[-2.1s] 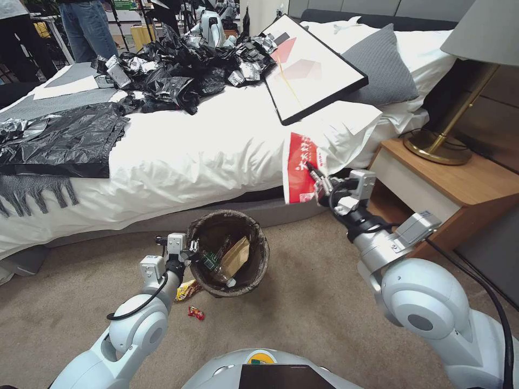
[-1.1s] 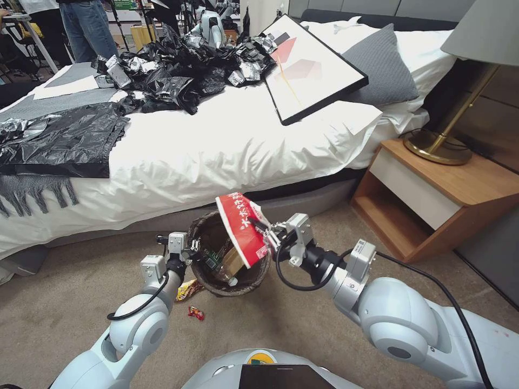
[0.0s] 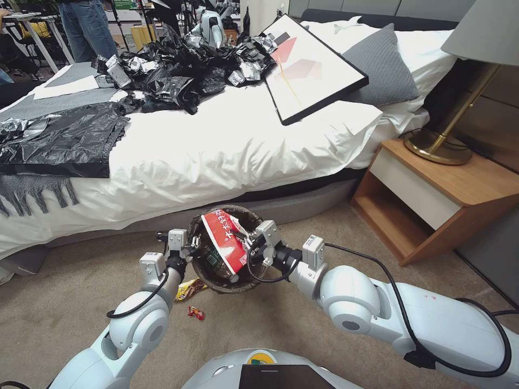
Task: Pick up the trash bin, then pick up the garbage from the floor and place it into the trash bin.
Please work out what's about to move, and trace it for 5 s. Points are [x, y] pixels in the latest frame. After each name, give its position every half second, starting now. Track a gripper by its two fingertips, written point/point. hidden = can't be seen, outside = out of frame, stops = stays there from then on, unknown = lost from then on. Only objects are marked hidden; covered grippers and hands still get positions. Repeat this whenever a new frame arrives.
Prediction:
red and white paper bowl: [225, 240] [231, 252] [235, 263] stops
crumpled white tissue: hidden hidden hidden hidden hidden hidden hidden hidden hidden [262, 273] [272, 275]
small red candy wrapper: [196, 313] [196, 313] [196, 313] [196, 313] [196, 313] [196, 313] [196, 313] [197, 312] [202, 309] [212, 305] [222, 302]
robot's right gripper: [234, 231]/[234, 231] [239, 225]/[225, 236] [253, 206]/[225, 225] [313, 168]/[280, 174] [362, 187]/[325, 186] [370, 210]/[332, 208] [366, 217]/[328, 215] stops

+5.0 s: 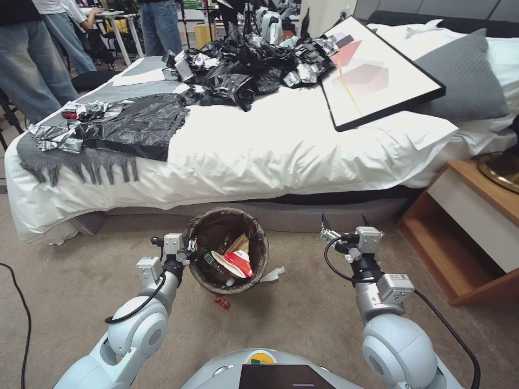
crumpled white tissue: [272, 275] [284, 277] [294, 280] [300, 282] stops
small red candy wrapper: [222, 302] [232, 299] [241, 297] [246, 296] stops
robot's right gripper: [362, 216]/[325, 215] [363, 216]/[325, 215] [362, 218]/[324, 216] [362, 218]/[324, 217] [362, 219]/[324, 217] [351, 244]/[321, 233] [321, 257]/[297, 243] [312, 270]/[290, 255] [315, 273]/[294, 257] [317, 281]/[296, 265] [318, 285]/[297, 270]

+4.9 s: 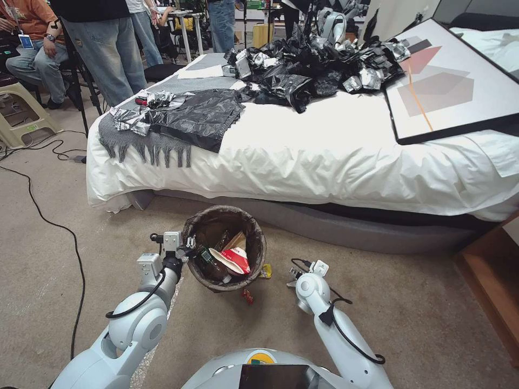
crumpled white tissue: [301, 282] hidden hidden hidden hidden hidden hidden [316, 244] [327, 195] [300, 182] [269, 177]
robot's right gripper: [318, 285]/[297, 269] [310, 296]/[290, 282] [306, 293]/[289, 282] [304, 288]/[291, 280] [301, 285]/[294, 280] [298, 283]/[298, 283] [302, 279]/[302, 279] [310, 256]/[309, 256] [327, 202]/[327, 202] [305, 166]/[305, 166] [271, 184]/[271, 184]

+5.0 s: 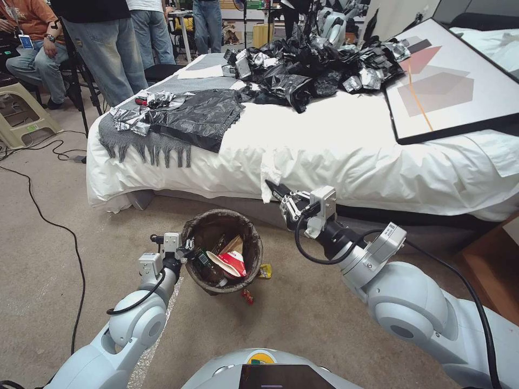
round trash bin with dark liner: [221, 251] [222, 251] [223, 249] [223, 248] [223, 248] [224, 248] [224, 248] [217, 248] [209, 248] [203, 247] [201, 246]
red and white paper bowl: [228, 263] [229, 263] [231, 262] [232, 260] [232, 260] [232, 260] [233, 260] [225, 260] [217, 259] [213, 258] [212, 256]
crumpled white tissue: [270, 176] [247, 191] [231, 210] [226, 224] [225, 239] [222, 258] [219, 277] [212, 278] [204, 278] [200, 276] [199, 274]
robot's left gripper: [194, 229]/[196, 229] [195, 229]/[196, 229] [196, 227]/[198, 227] [196, 226]/[198, 226] [197, 226]/[199, 226] [197, 226]/[199, 225] [196, 227]/[198, 227] [189, 228]/[191, 228] [179, 229]/[181, 229] [172, 229]/[174, 229] [171, 229]/[172, 228]
robot's right gripper: [271, 183]/[271, 183] [250, 203]/[250, 203] [232, 218]/[232, 218] [229, 231]/[229, 231] [234, 232]/[228, 240] [240, 224]/[221, 246] [264, 210]/[237, 236] [285, 193]/[255, 210] [300, 202]/[270, 215] [298, 218]/[270, 231] [290, 225]/[265, 241]

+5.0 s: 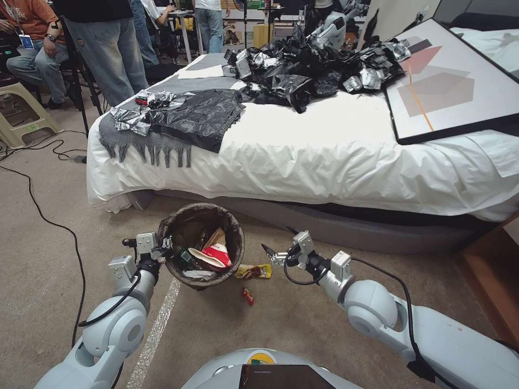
round trash bin with dark liner: [201, 246] [201, 245] [202, 244] [201, 242] [199, 240] [199, 239] stops
red and white paper bowl: [212, 256] [212, 255] [212, 254] [212, 252] [210, 250] [210, 250] [210, 249] stops
crumpled white tissue: [199, 274] [199, 273] [199, 273] [199, 271] [198, 268] [198, 267] stops
robot's left gripper: [171, 229]/[172, 228] [172, 228]/[174, 227] [172, 227]/[174, 226] [172, 225]/[174, 225] [168, 223]/[170, 223] stops
robot's right gripper: [290, 225]/[265, 241] [278, 245]/[258, 265] [262, 251]/[244, 272] [256, 267]/[238, 290] [258, 286]/[240, 309] [263, 295]/[246, 318] [263, 292]/[246, 314] [258, 289]/[240, 310] [257, 283]/[240, 304] stops

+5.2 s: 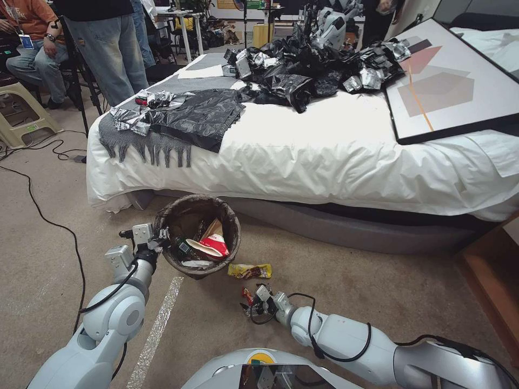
round trash bin with dark liner: [197, 236] [198, 235] [198, 235] [198, 235] [199, 236] [200, 237] [204, 240] stops
red and white paper bowl: [209, 246] [209, 246] [209, 245] [210, 245] [210, 247] [211, 248] [214, 251] stops
crumpled white tissue: [196, 263] [196, 263] [196, 263] [197, 263] [197, 264] [198, 265] [202, 268] stops
small red candy wrapper: [247, 296] [249, 293] [249, 292] [249, 284] [257, 261] [272, 232] [274, 195] [249, 187] [216, 209] [202, 230] [199, 246]
robot's left gripper: [167, 219]/[169, 219] [167, 219]/[169, 218] [167, 218]/[169, 218] [167, 218]/[169, 217] [167, 218]/[169, 218] [169, 220]/[171, 219] [169, 220]/[171, 219] [176, 224]/[178, 223] stops
robot's right gripper: [255, 286]/[240, 306] [250, 287]/[239, 300] [246, 291]/[243, 294] [246, 289]/[246, 289] [246, 276]/[246, 276] [246, 262]/[246, 262] [269, 233]/[269, 233] [265, 182]/[265, 182] [222, 196]/[222, 197] [199, 227]/[199, 228] [209, 215]/[194, 229]

